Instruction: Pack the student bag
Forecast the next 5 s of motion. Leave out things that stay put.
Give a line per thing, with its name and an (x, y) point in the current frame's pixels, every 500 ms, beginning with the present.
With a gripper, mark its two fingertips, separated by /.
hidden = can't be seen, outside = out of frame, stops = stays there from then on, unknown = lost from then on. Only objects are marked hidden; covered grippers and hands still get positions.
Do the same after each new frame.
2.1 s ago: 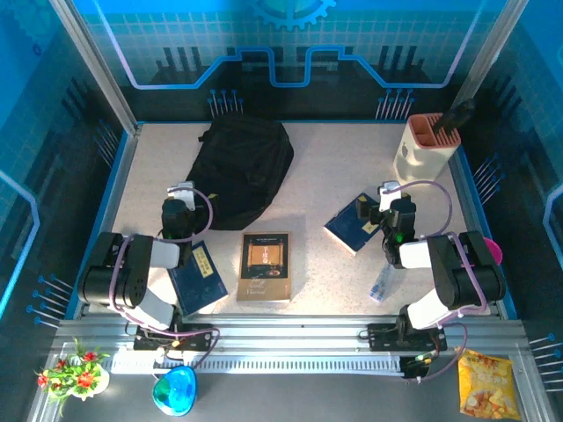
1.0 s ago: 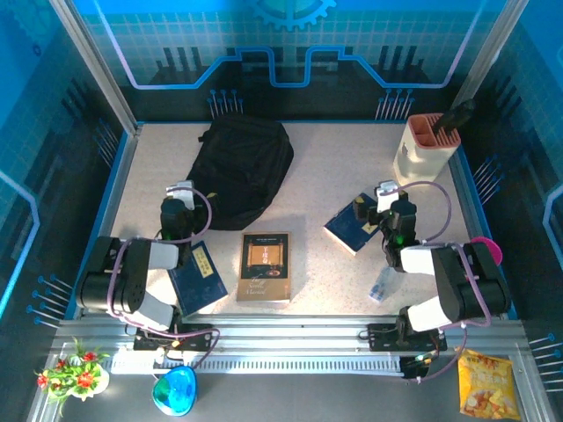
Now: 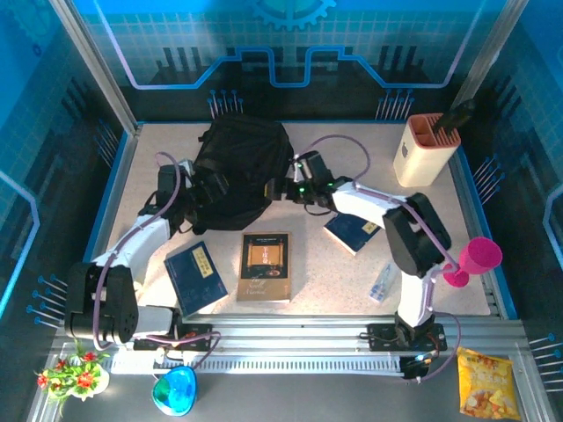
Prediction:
black backpack: (239, 171) (250, 172) (271, 172) (281, 171) stops
robot's left gripper: (198, 194)/(222, 182) (209, 205)/(233, 194) (238, 201)/(261, 194) (274, 183)/(293, 177) (311, 197)/(318, 193) (316, 192)/(321, 188) (312, 196)/(321, 190) (314, 195)/(320, 192) (317, 191)/(317, 191) (319, 186)/(319, 186) (301, 211)/(304, 209)
robot's right gripper: (270, 192)/(293, 194) (274, 193)/(281, 195) (315, 186)/(322, 190) (324, 180)/(337, 187) (336, 192)/(346, 200) (335, 195)/(344, 203) (335, 195)/(344, 203) (335, 195)/(343, 203) (335, 194)/(344, 202) (332, 183)/(341, 191) (319, 180)/(325, 183)

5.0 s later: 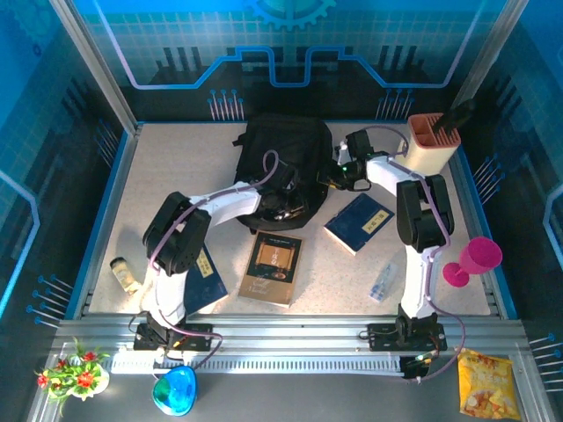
black backpack: (283, 171) (266, 173) (265, 174) (265, 174) (265, 174) (266, 174) (266, 174) (268, 174) (271, 173) (273, 171) (276, 169)
robot's left gripper: (300, 212)/(304, 210) (270, 219)/(273, 218) (275, 208)/(282, 202) (283, 202)/(287, 197) (288, 196)/(291, 192) (289, 197)/(289, 197) (285, 192)/(285, 192) (281, 202)/(281, 202) (262, 213)/(262, 213) (264, 213)/(264, 213) (268, 211)/(268, 211)
robot's right gripper: (319, 180)/(325, 183) (301, 187)/(303, 188) (299, 187)/(300, 188) (299, 187)/(300, 188) (298, 187)/(299, 188) (299, 187)/(300, 188) (300, 188)/(301, 189) (302, 190)/(304, 191) (305, 187)/(306, 188) (306, 185)/(308, 186) (301, 188)/(313, 198)

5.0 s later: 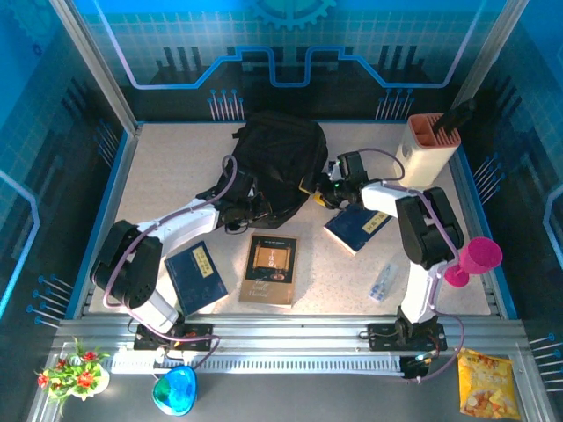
black backpack: (276, 169) (278, 167) (279, 165) (281, 165) (287, 164) (289, 164) stops
robot's left gripper: (267, 211)/(268, 211) (272, 201)/(273, 201) (255, 206)/(256, 206) (247, 207)/(247, 207) (290, 200)/(290, 200) (300, 198)/(300, 198) (285, 205)/(285, 205) (261, 212)/(261, 212) (257, 210)/(257, 210) (261, 216)/(262, 216) (262, 216)/(263, 216)
robot's right gripper: (301, 188)/(313, 198) (287, 203)/(296, 212) (304, 196)/(308, 199) (315, 194)/(318, 197) (331, 182)/(346, 195) (319, 196)/(333, 213) (318, 200)/(324, 206) (324, 200)/(329, 204) (325, 199)/(329, 202) (305, 201)/(321, 217) (306, 208)/(311, 214)

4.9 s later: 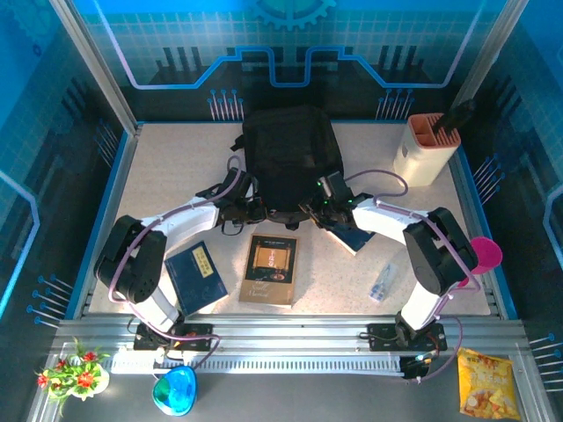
black backpack: (293, 164) (294, 164) (294, 164) (296, 162) (296, 162) (296, 162) (297, 162) (298, 161) (300, 162) (304, 163) (305, 165)
robot's left gripper: (263, 216)/(263, 216) (259, 215)/(259, 214) (259, 211)/(259, 211) (259, 217)/(274, 219) (273, 216)/(284, 220) (278, 209)/(281, 210) (274, 210)/(274, 210) (268, 208)/(268, 208) (261, 200)/(262, 200) (239, 194)/(239, 194) (256, 197)/(269, 199)
robot's right gripper: (304, 207)/(312, 216) (309, 208)/(310, 210) (310, 204)/(311, 205) (317, 202)/(318, 203) (316, 201)/(318, 202) (317, 200)/(318, 202) (318, 200)/(320, 201) (320, 198)/(321, 199) (326, 199)/(327, 200) (334, 195)/(336, 197) (334, 200)/(336, 202)

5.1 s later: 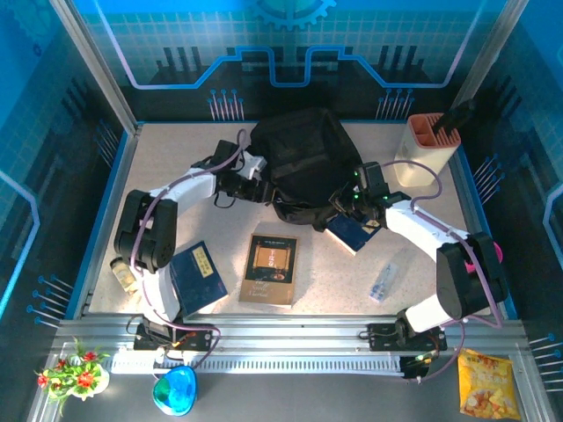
black backpack: (305, 165) (305, 165) (305, 165) (305, 165) (304, 165) (304, 165) (304, 165) (300, 163) (295, 161) stops
robot's left gripper: (261, 194)/(273, 197) (267, 200)/(276, 205) (268, 203)/(274, 208) (269, 203)/(269, 204) (258, 198)/(258, 198) (258, 197)/(266, 204) (267, 204)/(271, 209) (261, 200)/(261, 200) (243, 186)/(250, 192) (203, 176)/(233, 181) (208, 178)/(238, 173)
robot's right gripper: (333, 201)/(336, 203) (332, 203)/(334, 205) (331, 203)/(334, 205) (332, 203)/(334, 205) (332, 204)/(334, 206) (332, 204)/(334, 206) (332, 204)/(334, 206) (333, 204)/(334, 206) (327, 203)/(329, 205) (296, 196)/(308, 204) (329, 203)/(350, 212)

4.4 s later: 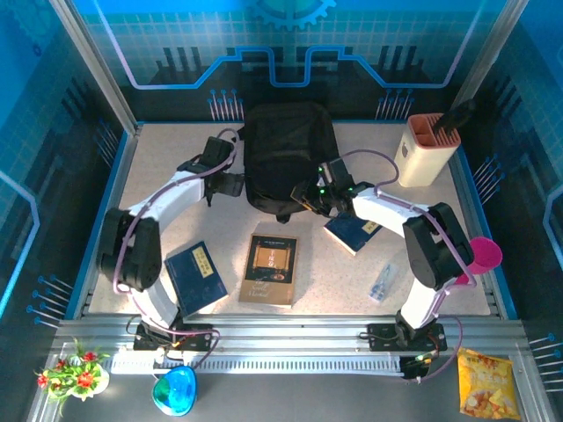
dark blue book with yellow label: (359, 223) (359, 224) (359, 224) (351, 242) (350, 246) (350, 246) (350, 246) (351, 246) (351, 243) (345, 233) (322, 203)
robot's left gripper: (208, 177)/(235, 184) (204, 178)/(235, 173) (222, 181)/(250, 176) (258, 187)/(283, 185) (300, 221)/(322, 218) (321, 241)/(336, 241) (324, 244)/(337, 244) (329, 247)/(342, 245) (341, 239)/(349, 235) (338, 236)/(340, 235) (304, 187)/(305, 186)
robot's right gripper: (295, 196)/(304, 202) (326, 199)/(346, 208) (326, 215)/(344, 222) (319, 246)/(335, 249) (359, 237)/(373, 243) (369, 246)/(374, 249) (368, 247)/(373, 249) (369, 246)/(373, 248) (366, 244)/(370, 247) (363, 238)/(372, 245) (353, 199)/(362, 216)

